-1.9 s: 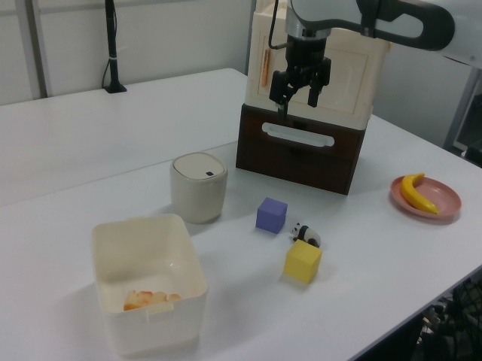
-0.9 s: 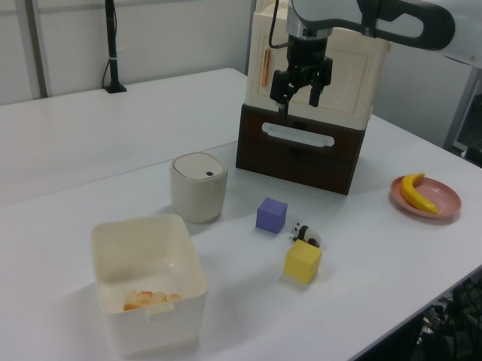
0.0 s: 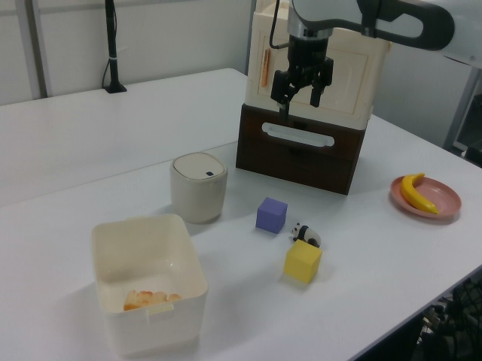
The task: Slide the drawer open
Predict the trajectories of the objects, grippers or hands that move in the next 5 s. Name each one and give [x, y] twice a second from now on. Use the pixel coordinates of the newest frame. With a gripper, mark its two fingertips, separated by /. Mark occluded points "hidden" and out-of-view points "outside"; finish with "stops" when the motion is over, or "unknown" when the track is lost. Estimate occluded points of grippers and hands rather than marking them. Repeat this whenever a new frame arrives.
gripper: [314, 106]/[285, 117] [312, 107]/[283, 118] [311, 107]/[282, 118] [309, 108]/[283, 124] [305, 123]/[281, 142] [306, 122]/[285, 148] [306, 127]/[289, 157] [314, 117]/[300, 148] [319, 119]/[309, 150] [322, 134]/[317, 162] [324, 131]/[318, 156]

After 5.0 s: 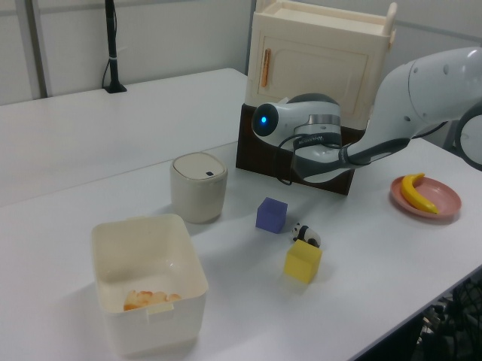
gripper: [324, 131]/[318, 157] [323, 131]/[318, 151] [320, 135]/[317, 149] [316, 137]/[314, 145] [317, 137]/[315, 146] [321, 137]/[319, 146] [320, 140]/[318, 146] [320, 140]/[318, 146] [319, 140]/[318, 146] stops

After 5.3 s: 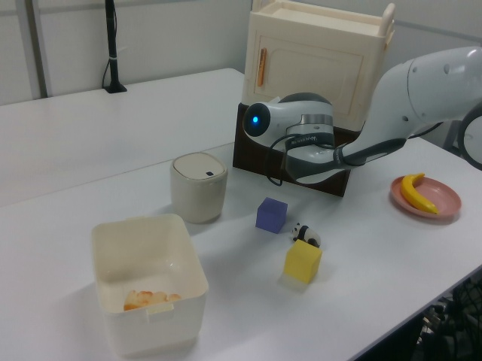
dark brown drawer with white handle: [297, 135] [296, 135] [294, 136] [290, 137] [286, 139] [282, 141] [278, 143] stops
gripper: [313, 142]/[312, 148] [312, 142]/[311, 148] [309, 143]/[307, 149] [304, 145]/[303, 151] [298, 148]/[296, 153] [291, 153]/[289, 158] [285, 156]/[283, 162] [281, 147]/[275, 166] [273, 146]/[261, 175] [283, 139]/[258, 165] [310, 132]/[279, 146]

